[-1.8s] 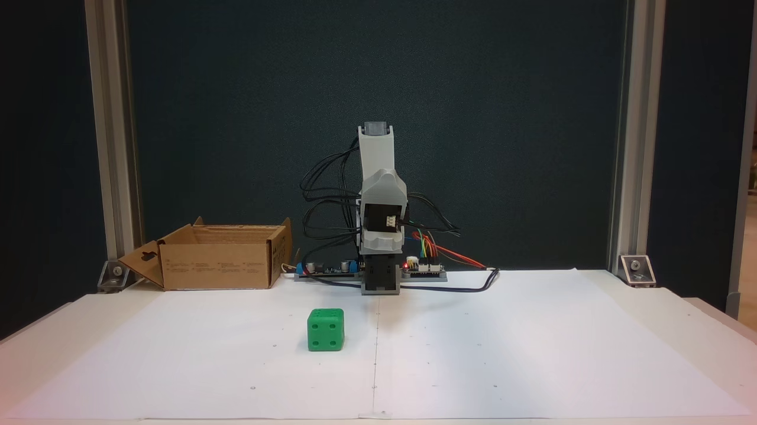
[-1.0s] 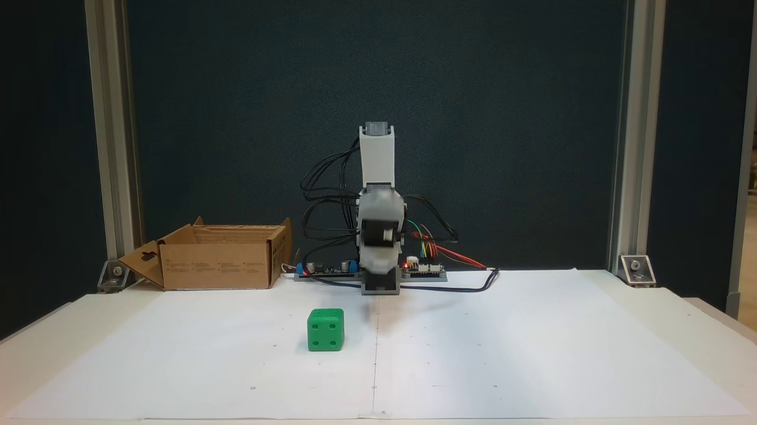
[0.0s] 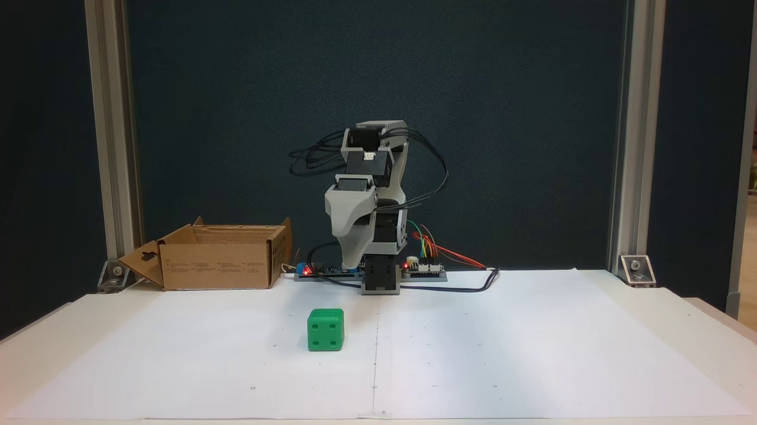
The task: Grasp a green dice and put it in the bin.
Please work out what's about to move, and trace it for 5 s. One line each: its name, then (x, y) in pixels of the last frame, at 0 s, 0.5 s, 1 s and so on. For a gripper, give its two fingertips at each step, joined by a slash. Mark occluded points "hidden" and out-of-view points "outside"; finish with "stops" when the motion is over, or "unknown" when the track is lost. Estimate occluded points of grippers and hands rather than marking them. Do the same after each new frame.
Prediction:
gripper: (339, 242)/(352, 263) (344, 255)/(358, 253) (335, 272)/(345, 263) (330, 292)/(339, 282) (328, 310)/(337, 296) (325, 314)/(335, 300) (324, 323)/(335, 306) (319, 334)/(331, 315) (315, 342)/(329, 322) (316, 351)/(330, 328) (317, 356)/(331, 333)

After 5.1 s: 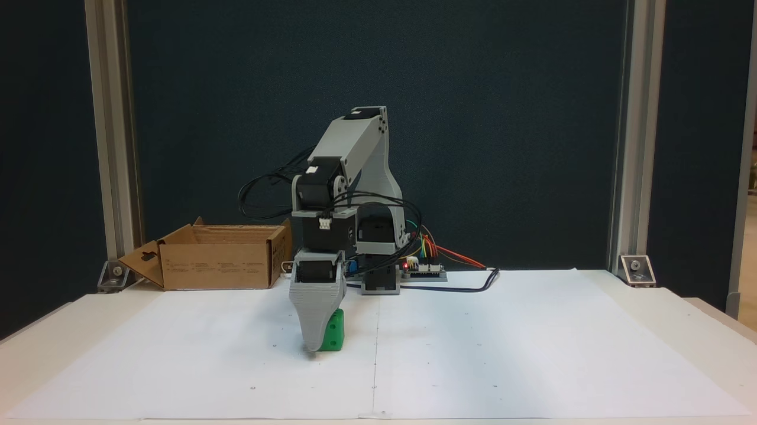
green dice: (325, 329) (325, 329) (324, 329) (319, 262) (278, 200) (229, 183) hidden hidden hidden hidden hidden
gripper: (317, 358)/(331, 335) (318, 360)/(329, 341) (319, 356)/(326, 346) (311, 277)/(319, 273) (249, 220)/(268, 220) (208, 200)/(227, 204) (201, 232)/(224, 235) (166, 196)/(208, 207) (194, 142)/(240, 173) (314, 220)/(336, 232) (360, 241)/(368, 268)

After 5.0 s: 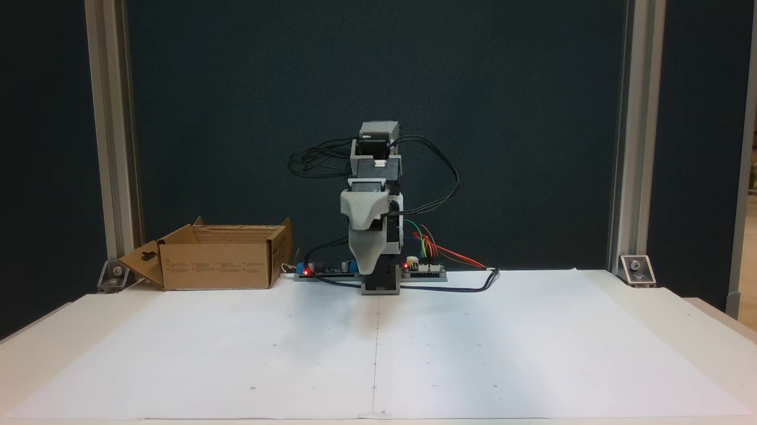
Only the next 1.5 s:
gripper: (360, 241)/(368, 268) (359, 239)/(366, 279) (344, 205)/(350, 255) (350, 192)/(353, 242)

